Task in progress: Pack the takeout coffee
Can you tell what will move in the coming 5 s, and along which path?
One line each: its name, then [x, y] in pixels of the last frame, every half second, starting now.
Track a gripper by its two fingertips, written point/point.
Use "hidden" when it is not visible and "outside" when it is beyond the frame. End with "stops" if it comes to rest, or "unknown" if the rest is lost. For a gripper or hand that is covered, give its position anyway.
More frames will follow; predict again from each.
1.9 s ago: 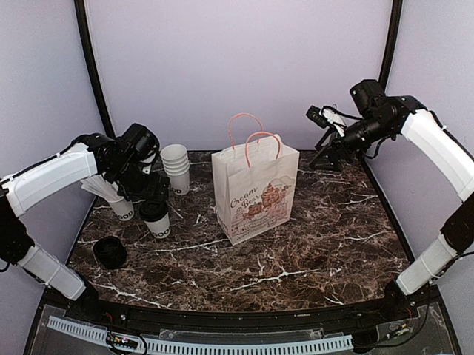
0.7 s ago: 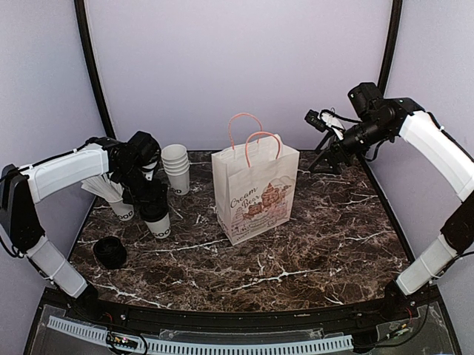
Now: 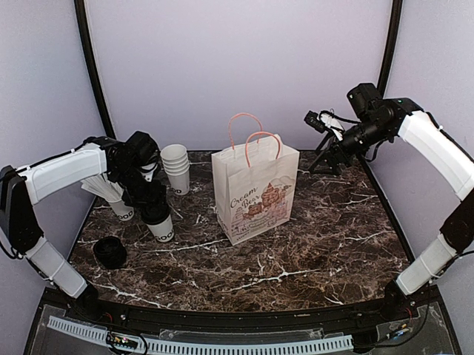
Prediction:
white coffee cup with black lid: [159, 222] [197, 223] [243, 258] [265, 262] [266, 261] [266, 260] [266, 260] [266, 260] [265, 262] [265, 265] [264, 268]
robot's left gripper: [145, 207]/[165, 208] [182, 202]/[201, 209] [235, 232]/[249, 252] [266, 245]/[272, 268] [267, 238]/[275, 270] [261, 212]/[270, 249] [213, 225]/[232, 254] [218, 238]/[239, 259] [224, 239]/[244, 257] [228, 236]/[248, 252] [235, 226]/[255, 242]
robot's right gripper: [310, 171]/[317, 153] [313, 170]/[321, 153] [318, 168]/[327, 151] [322, 170]/[332, 153] [321, 170]/[331, 154] [320, 180]/[323, 161] [292, 230]/[287, 206] [288, 249]/[280, 224] [286, 263]/[276, 238] [289, 272]/[278, 246] [294, 281]/[282, 257]

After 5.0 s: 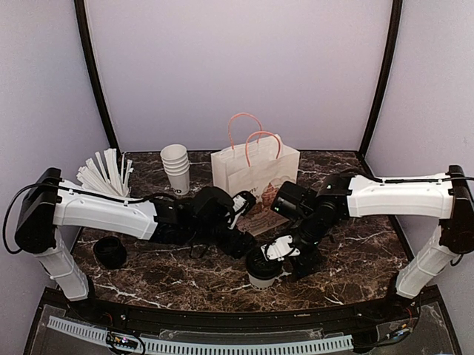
robot's left gripper: [235, 227]/[255, 243] [213, 223]/[233, 242] [216, 254]/[229, 276] [228, 257]/[240, 279] [232, 244]/[246, 265] [234, 235]/[248, 255] [217, 225]/[234, 245] [207, 219]/[226, 239] [203, 220]/[223, 240] stops
robot's right gripper: [293, 281]/[281, 256] [293, 266]/[283, 240] [286, 266]/[275, 241] [284, 269]/[273, 244] [294, 281]/[282, 256] [302, 284]/[290, 258] [289, 255]/[278, 226] [275, 267]/[260, 237] [276, 273]/[259, 244] [275, 274]/[260, 247] [274, 277]/[258, 250]

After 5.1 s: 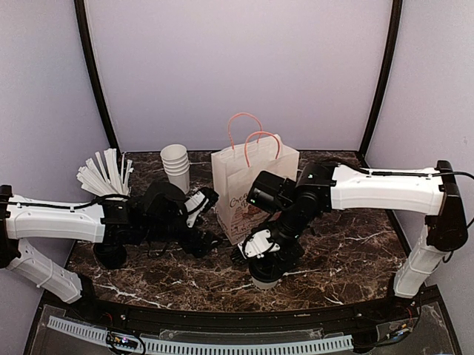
white coffee cup with black lid: [265, 268] [267, 266] [278, 244] [265, 228] [253, 212] [273, 236] [294, 244] [301, 236] [313, 197] [317, 148] [292, 140]
paper bag with orange handles: [255, 189] [255, 189] [255, 189] [255, 189] [255, 189] [255, 189] [255, 189] [255, 189] [255, 187] [260, 185] [269, 197]
robot's left gripper: [202, 222]/[221, 241] [202, 223]/[221, 242] [209, 194]/[231, 211] [206, 184]/[229, 201] [192, 169]/[217, 186] [181, 146]/[208, 161] [215, 136]/[235, 143] [227, 142]/[238, 146] [236, 150]/[237, 151] [240, 144]/[241, 145] [249, 157]/[250, 158]
robot's right gripper: [274, 277]/[258, 251] [274, 275]/[260, 251] [284, 246]/[277, 221] [292, 237]/[280, 213] [280, 193]/[259, 166] [285, 237]/[271, 214] [301, 240]/[297, 219] [305, 238]/[302, 217] [322, 195]/[324, 175] [336, 134]/[342, 114] [307, 138]/[309, 115]

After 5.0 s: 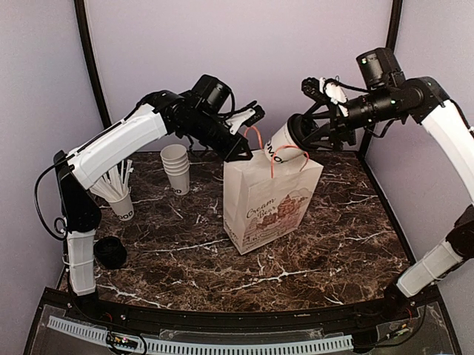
white coffee cup with black lid: [290, 139] [283, 169] [288, 198] [285, 183] [281, 175] [281, 174] [281, 175] [282, 175] [282, 175] [280, 177] [283, 187]
paper bag with orange handles: [270, 198] [259, 185] [261, 195] [259, 188] [256, 179] [257, 180] [256, 178] [254, 181] [253, 180] [260, 178] [268, 184]
brown cardboard cup carrier: hidden [255, 197] [255, 188] [255, 184] [253, 181] [253, 182] [253, 181] [252, 179] [253, 178] [258, 184] [263, 192]
robot's left gripper: [249, 157]/[250, 158] [248, 153]/[248, 153] [248, 145]/[258, 156] [243, 136]/[255, 149] [217, 149]/[232, 159] [230, 149]/[240, 157] [242, 156]/[246, 160] [243, 156]/[246, 159] [240, 155]/[245, 159] [248, 157]/[249, 158] [258, 163]/[259, 164]
robot's right gripper: [305, 142]/[306, 118] [295, 173]/[294, 146] [298, 202]/[294, 176] [290, 190]/[289, 163] [283, 184]/[284, 156] [284, 183]/[284, 156] [284, 183]/[284, 156] [284, 183]/[285, 156] [284, 184]/[285, 157] [282, 185]/[282, 158] [289, 197]/[287, 169]

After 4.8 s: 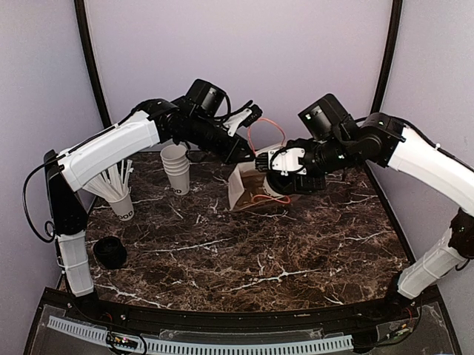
white coffee cup with black lid: [280, 181] [289, 199] [301, 213] [303, 218] [305, 224] [303, 222] [304, 218] [308, 215] [305, 214] [299, 210] [291, 192]
paper bag with orange handles: [265, 180] [274, 192] [290, 205] [293, 218] [296, 227] [295, 219] [297, 218] [298, 223] [297, 222] [295, 212] [286, 190]
brown cardboard cup carrier: [261, 188] [267, 201] [278, 211] [282, 216] [285, 220] [282, 218] [284, 218] [288, 219] [287, 219] hidden hidden
robot's left gripper: [254, 159]/[254, 159] [265, 173]/[265, 174] [264, 170]/[273, 174] [246, 139]/[259, 145] [251, 184]/[262, 187] [258, 194]/[267, 196] [263, 201]/[271, 202] [267, 201]/[274, 203] [268, 203]/[275, 203] [263, 199]/[270, 198] [245, 184]/[253, 183]
robot's right gripper: [285, 190]/[284, 161] [294, 207]/[291, 179] [306, 224]/[302, 198] [308, 225]/[304, 199] [312, 235]/[309, 209] [307, 232]/[302, 206] [315, 233]/[311, 207] [313, 227]/[310, 201] [312, 226]/[310, 201] [307, 217]/[305, 192] [298, 198]/[296, 176]

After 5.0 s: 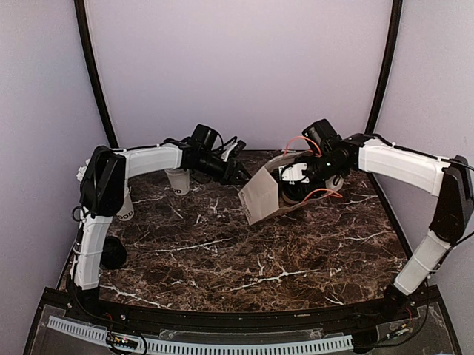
white coffee cup with black lid: [290, 190] hidden hidden hidden hidden hidden hidden hidden hidden hidden [280, 197]
paper bag with orange handles: [285, 188] [278, 172] [277, 173] [279, 185] [280, 196] [277, 203] [274, 209] [270, 210] [270, 209] [272, 204] [272, 189]
robot's left gripper: [245, 183]/[253, 182] [233, 166]/[242, 165] [225, 169]/[235, 168] [221, 172]/[231, 172] [221, 175]/[231, 175] [221, 175]/[231, 175] [221, 173]/[230, 173] [221, 173]/[230, 173] [218, 161]/[227, 163] [215, 162]/[225, 164] [220, 157]/[229, 158]
robot's right gripper: [298, 196]/[296, 174] [286, 178]/[285, 160] [281, 174]/[279, 156] [283, 180]/[278, 163] [292, 209]/[283, 192] [291, 218]/[285, 200] [276, 219]/[275, 200] [270, 221]/[270, 201] [268, 219]/[269, 200] [274, 219]/[276, 195] [274, 209]/[276, 180]

